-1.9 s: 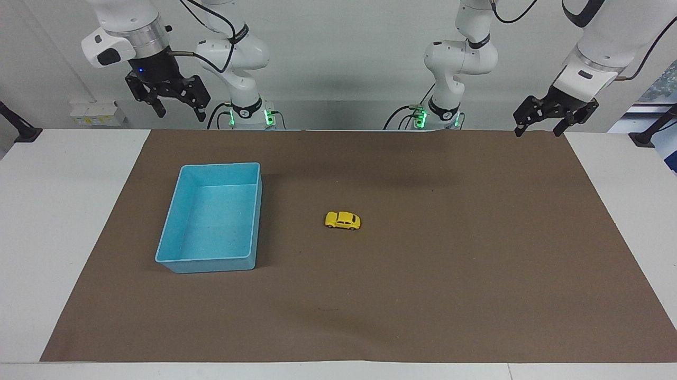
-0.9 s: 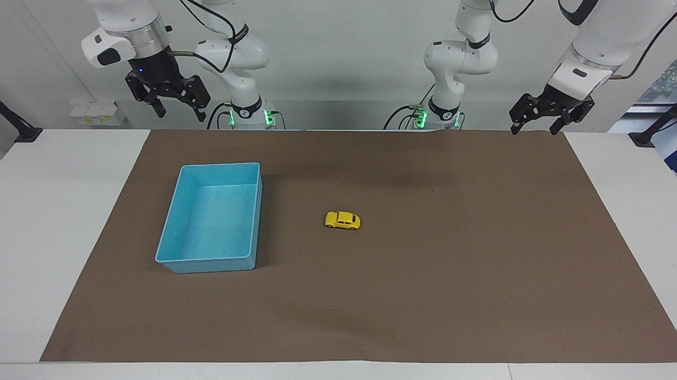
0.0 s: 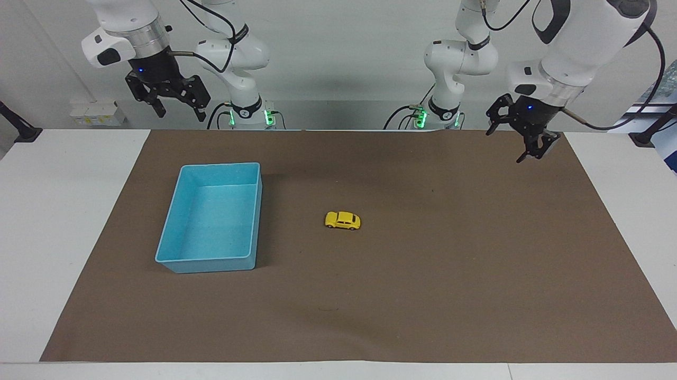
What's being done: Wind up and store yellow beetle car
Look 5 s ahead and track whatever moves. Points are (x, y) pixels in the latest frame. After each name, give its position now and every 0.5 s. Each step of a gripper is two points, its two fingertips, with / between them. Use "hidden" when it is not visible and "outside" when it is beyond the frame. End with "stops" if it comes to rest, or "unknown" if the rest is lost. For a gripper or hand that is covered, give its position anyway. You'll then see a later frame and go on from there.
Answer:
yellow beetle toy car: (343, 221) (343, 221) (343, 221) (343, 221) (343, 221) (343, 221) (343, 221) (345, 220) (355, 220) (370, 219) (386, 219)
robot's left gripper: (491, 135)/(519, 160) (458, 162)/(476, 189) (412, 189)/(420, 216) (375, 204)/(377, 229) (353, 208)/(356, 231) (345, 205)/(348, 228) (345, 210)/(347, 225) (348, 213)/(350, 223) (358, 213)/(360, 223) (375, 213)/(377, 223) (396, 214)/(398, 224)

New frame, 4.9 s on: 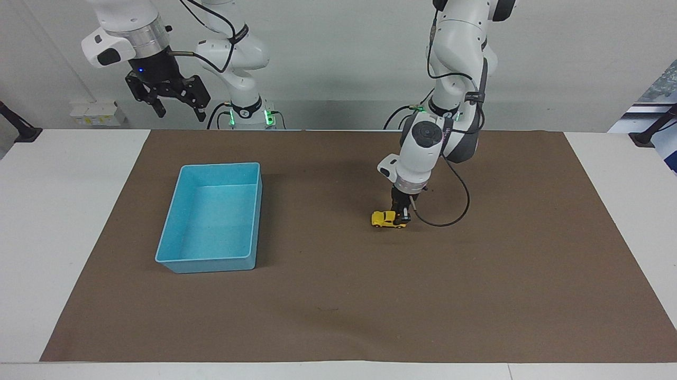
yellow beetle toy car: (388, 220) (374, 217) (349, 215) (301, 212) (280, 211) stops
robot's left gripper: (394, 214)/(396, 224) (403, 199)/(407, 218) (437, 185)/(454, 210) (473, 175)/(507, 190) (508, 171)/(545, 172) (531, 150)/(568, 148) (528, 149)/(564, 147) (527, 148)/(563, 146) (522, 145)/(557, 144) stops
robot's right gripper: (163, 114)/(201, 118) (163, 114)/(201, 118) (163, 114)/(201, 118) (163, 114)/(201, 118) (163, 114)/(201, 118) (163, 114)/(201, 118) (163, 114)/(201, 118) (163, 114)/(201, 118) (171, 112)/(209, 114) (200, 126)/(237, 111) (240, 165)/(261, 141)

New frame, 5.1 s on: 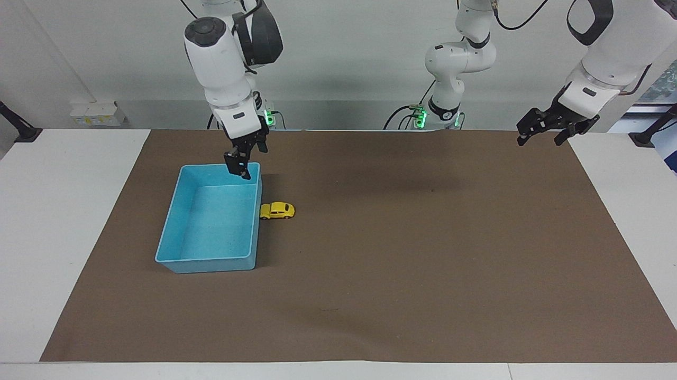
yellow beetle toy car: (277, 211) (277, 211) (277, 211) (277, 211) (279, 212) (271, 208) (243, 194) (228, 193) (219, 208) (220, 214) (221, 215)
robot's right gripper: (247, 176)/(262, 151) (261, 196)/(269, 172) (270, 212)/(276, 189) (272, 220)/(278, 197) (277, 218)/(280, 203) (283, 210)/(285, 199) (249, 192)/(252, 180) (218, 197)/(221, 186) (215, 212)/(217, 201) (220, 217)/(221, 206) (220, 219)/(222, 204)

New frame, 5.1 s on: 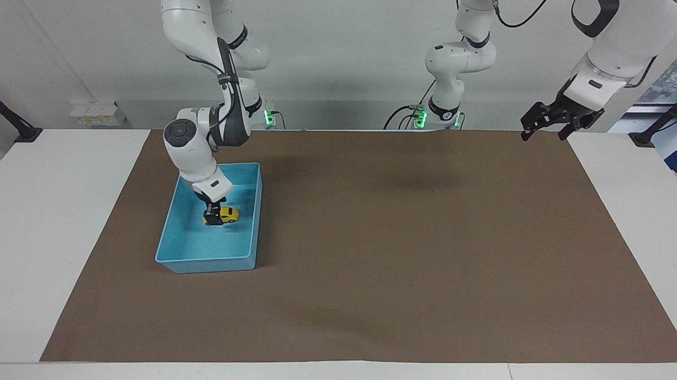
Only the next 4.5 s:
robot's right gripper: (219, 221)/(222, 201) (208, 214)/(217, 188) (189, 181)/(214, 159) (166, 149)/(205, 140) (160, 126)/(197, 132) (187, 124)/(224, 127) (200, 121)/(238, 123) (178, 128)/(215, 133) (175, 127)/(212, 133) (172, 128)/(210, 131)

